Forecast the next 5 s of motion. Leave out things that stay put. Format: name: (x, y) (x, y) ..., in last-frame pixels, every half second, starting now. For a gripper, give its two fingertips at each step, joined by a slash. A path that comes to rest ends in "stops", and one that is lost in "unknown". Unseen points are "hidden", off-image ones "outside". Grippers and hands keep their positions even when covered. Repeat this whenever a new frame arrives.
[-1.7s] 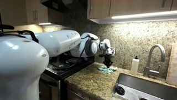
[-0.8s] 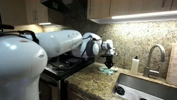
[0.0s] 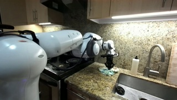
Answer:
green and white patterned cloth: (109, 71) (109, 72) (109, 73) (109, 74) (109, 74) (110, 75) (110, 75) (110, 75) (110, 75) (110, 73) (109, 71)

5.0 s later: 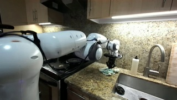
green and white patterned cloth: (109, 71) (106, 70) (102, 68) (99, 67) (99, 67) (102, 68) (106, 69) (111, 70) (112, 70) (112, 69) (108, 67)
gripper: (110, 71)/(109, 71) (107, 70)/(107, 70) (103, 68)/(102, 68) (99, 67)/(99, 67) (100, 68)/(99, 67) (104, 69)/(103, 68) (112, 71)/(111, 71) (113, 72)/(113, 71) (114, 70)/(114, 70) (113, 69)/(113, 69) (109, 68)/(108, 67)

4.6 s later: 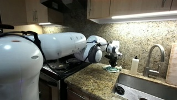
green and white patterned cloth: (112, 69) (107, 67) (102, 66) (100, 65) (100, 65) (103, 66) (107, 68) (109, 69) (110, 69) stops
gripper: (113, 69)/(112, 69) (108, 67)/(107, 67) (103, 66)/(102, 66) (100, 65)/(99, 65) (100, 66)/(100, 65) (103, 67)/(102, 66) (109, 69)/(108, 69) (110, 70)/(110, 69) (110, 70)/(110, 70) (111, 70)/(111, 70) (112, 71)/(111, 70)

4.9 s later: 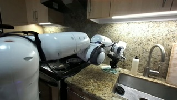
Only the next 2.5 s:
gripper: (112, 71)/(111, 70) (112, 71)/(111, 70) (112, 75)/(109, 73) (115, 75)/(109, 73) (116, 74)/(109, 71) (117, 70)/(110, 68)

